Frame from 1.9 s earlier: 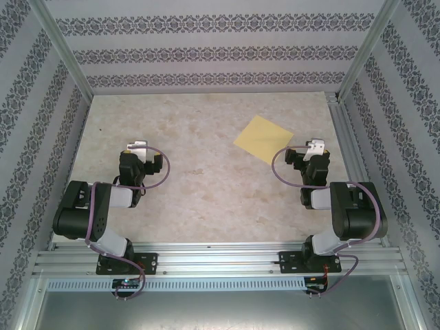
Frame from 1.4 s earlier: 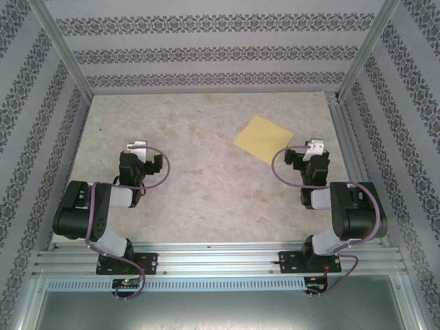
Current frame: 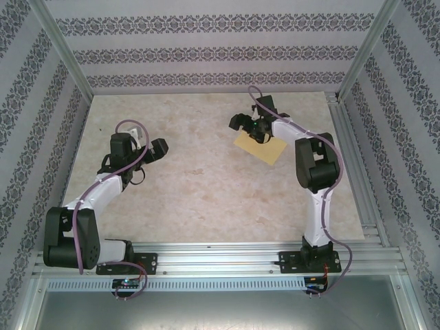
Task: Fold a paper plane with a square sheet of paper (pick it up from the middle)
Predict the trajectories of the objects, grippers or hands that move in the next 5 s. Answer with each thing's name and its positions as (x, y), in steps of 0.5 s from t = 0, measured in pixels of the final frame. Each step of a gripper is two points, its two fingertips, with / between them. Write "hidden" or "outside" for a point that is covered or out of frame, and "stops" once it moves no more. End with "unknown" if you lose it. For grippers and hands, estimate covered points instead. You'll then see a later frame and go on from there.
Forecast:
yellow square paper sheet: (263, 140) (260, 152) (257, 164) (255, 174) (255, 174) (254, 170) (254, 173) stops
robot's left gripper: (146, 152)/(165, 144) (149, 158)/(167, 150) (150, 160)/(168, 152) (156, 164)/(174, 156) (159, 165)/(176, 158) (161, 167)/(178, 160) (162, 168)/(179, 161) stops
robot's right gripper: (232, 126)/(249, 136) (227, 138)/(245, 146) (221, 180)/(241, 183) (244, 162)/(268, 165) (242, 172)/(265, 173) (242, 173)/(260, 174) (241, 173)/(261, 174) (240, 174)/(263, 175) (242, 178)/(261, 179) (238, 169)/(260, 170) (240, 171)/(260, 172)

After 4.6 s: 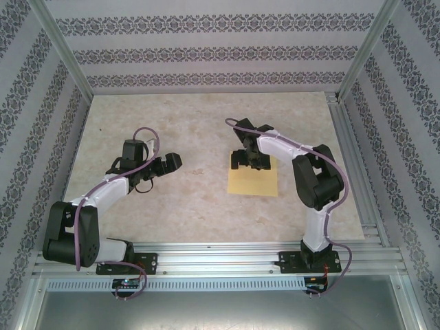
yellow square paper sheet: (253, 173) (253, 173) (253, 173) (253, 173) (252, 173) (250, 170) (234, 161) (222, 166) (230, 173) stops
robot's left gripper: (164, 169)/(181, 162) (164, 169)/(181, 162) (165, 170)/(182, 163) (165, 170)/(182, 163) (165, 170)/(182, 163) (166, 170)/(183, 163) (166, 169)/(183, 162) (166, 165)/(183, 158) (179, 166)/(195, 160) (196, 171)/(209, 166) (206, 169)/(212, 166)
robot's right gripper: (238, 168)/(260, 168) (240, 171)/(260, 172) (242, 171)/(258, 171) (240, 171)/(260, 172) (243, 173)/(258, 173) (244, 167)/(255, 168) (234, 161)/(244, 163) (217, 159)/(225, 163) (234, 171)/(246, 177) (232, 173)/(245, 179) (229, 172)/(242, 178)

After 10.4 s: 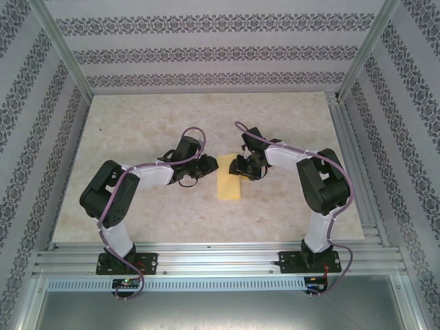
robot's right gripper: (232, 174)/(241, 177) (231, 173)/(241, 177) (231, 174)/(241, 177) (232, 174)/(241, 177) (232, 174)/(242, 177) (232, 172)/(243, 176) (230, 165)/(234, 166) (231, 174)/(234, 176) (233, 177)/(237, 179) (237, 164)/(245, 168) (238, 169)/(246, 174)

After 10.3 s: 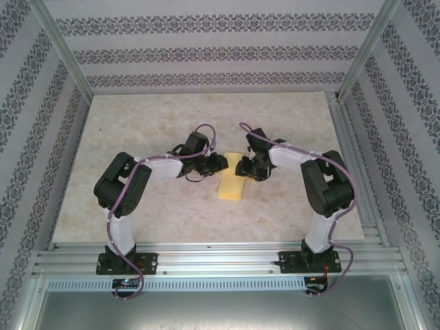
robot's right gripper: (238, 175)/(248, 179) (238, 176)/(248, 179) (237, 176)/(248, 179) (237, 176)/(247, 179) (237, 176)/(247, 179) (235, 165)/(242, 167) (237, 174)/(239, 175) (238, 176)/(241, 177) (237, 174)/(241, 177) (242, 169)/(249, 173) (238, 173)/(246, 177)

